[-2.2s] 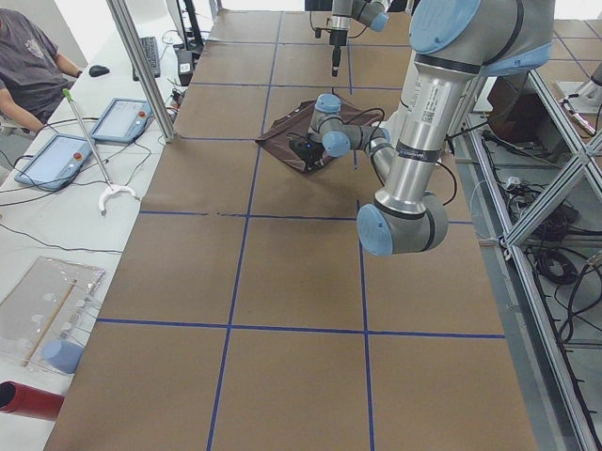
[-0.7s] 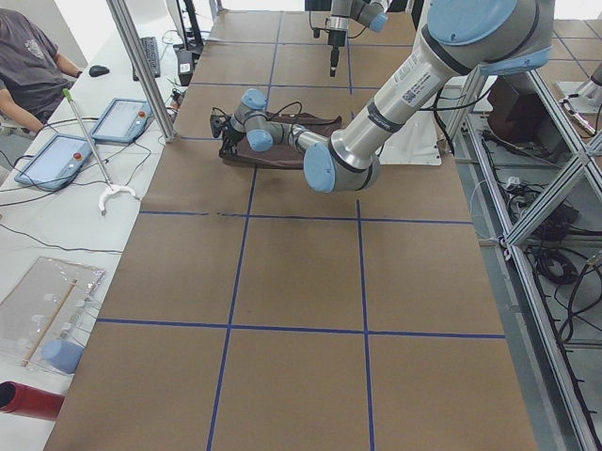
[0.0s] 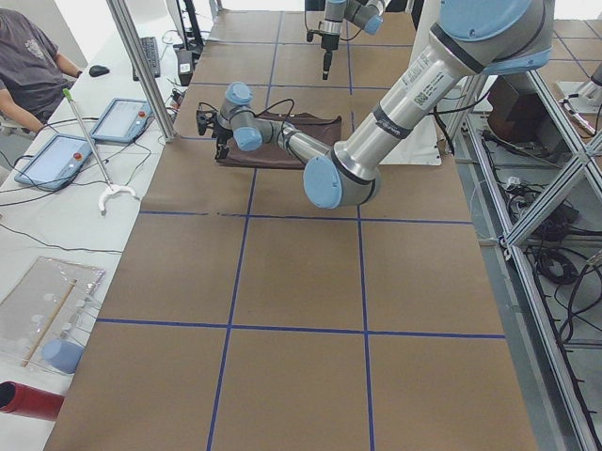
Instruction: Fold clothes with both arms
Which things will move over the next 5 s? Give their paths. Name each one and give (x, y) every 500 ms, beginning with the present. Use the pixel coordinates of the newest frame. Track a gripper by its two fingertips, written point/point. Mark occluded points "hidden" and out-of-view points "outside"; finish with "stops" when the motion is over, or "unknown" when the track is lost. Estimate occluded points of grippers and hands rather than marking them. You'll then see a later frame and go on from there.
robot's left gripper: (217, 158)/(215, 139) (238, 149)/(236, 129) (244, 147)/(242, 127) stops
robot's right gripper: (325, 81)/(326, 77) (315, 109)/(316, 98) (329, 122)/(329, 108) (333, 123)/(331, 108) (333, 124)/(330, 110) (333, 124)/(330, 109) (330, 121)/(328, 107) (332, 111)/(330, 97) (323, 111)/(321, 97) (317, 121)/(315, 107) (322, 124)/(320, 110)

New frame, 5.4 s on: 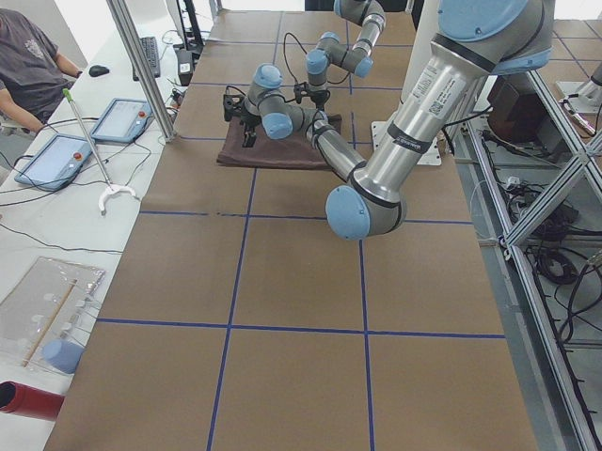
robot's left gripper: (244, 147)/(242, 126) (244, 146)/(242, 125) (244, 145)/(243, 124) (246, 145)/(244, 124) (287, 157)/(280, 137) (333, 165)/(322, 149) (346, 170)/(334, 155) (341, 171)/(331, 159) (338, 171)/(331, 162) (335, 164)/(335, 163) (337, 158)/(337, 158)
robot's right gripper: (322, 123)/(320, 108) (321, 121)/(319, 106) (319, 114)/(317, 98) (308, 95)/(308, 82) (306, 88)/(306, 77) (310, 90)/(311, 80) (312, 92)/(313, 82) (312, 92)/(313, 82) (312, 92)/(313, 82) (312, 91)/(313, 82) (316, 98)/(322, 90)

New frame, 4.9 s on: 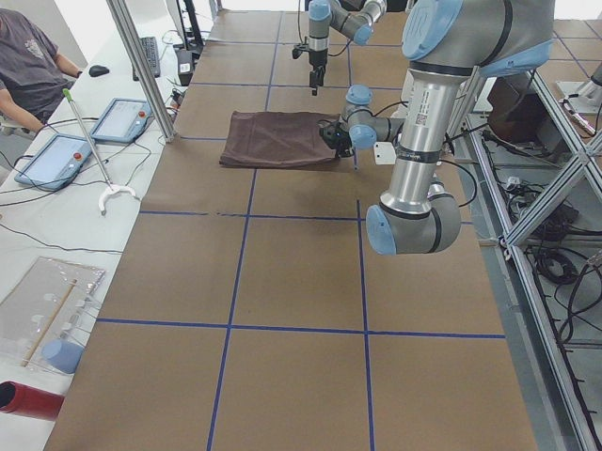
robot's right gripper: (315, 96)/(321, 87) (328, 116)/(337, 108) (328, 123)/(337, 114) (328, 124)/(337, 115) (329, 125)/(338, 115) (330, 126)/(339, 116) (330, 126)/(339, 116) (330, 125)/(337, 118) (331, 123)/(333, 121) (331, 123)/(331, 122) (336, 116)/(337, 116)

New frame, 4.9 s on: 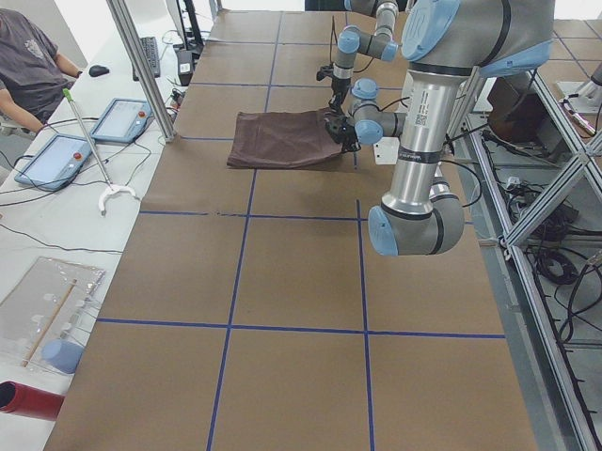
robot's left gripper: (343, 153)/(343, 153) (366, 142)/(366, 141) (346, 139)/(346, 138) (299, 143)/(299, 142) (250, 161)/(247, 156) (232, 171)/(228, 152) (230, 177)/(230, 157) (203, 225)/(215, 203) (211, 291)/(233, 267) (223, 334)/(245, 307) (243, 330)/(260, 300)
robot's right gripper: (335, 117)/(335, 117) (346, 111)/(346, 111) (325, 108)/(326, 107) (289, 110)/(290, 109) (253, 119)/(256, 117) (236, 107)/(248, 99) (239, 82)/(247, 73) (257, 28)/(259, 20) (292, 0)/outside outside outside

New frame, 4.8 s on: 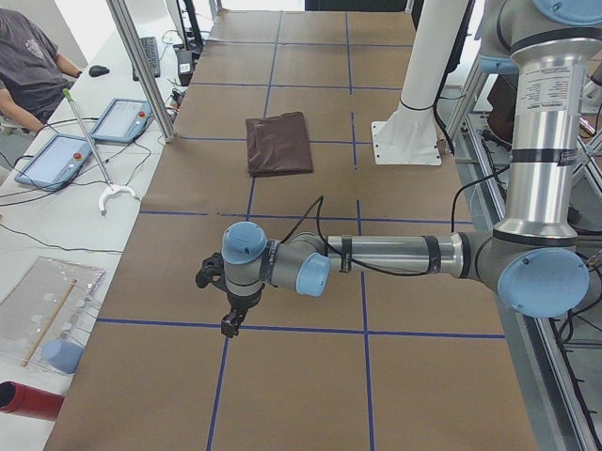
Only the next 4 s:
robot's left gripper: (235, 332)/(254, 304) (247, 333)/(263, 303) (247, 329)/(263, 298) (245, 325)/(262, 294) (244, 323)/(261, 292) (248, 324)/(261, 292) stops

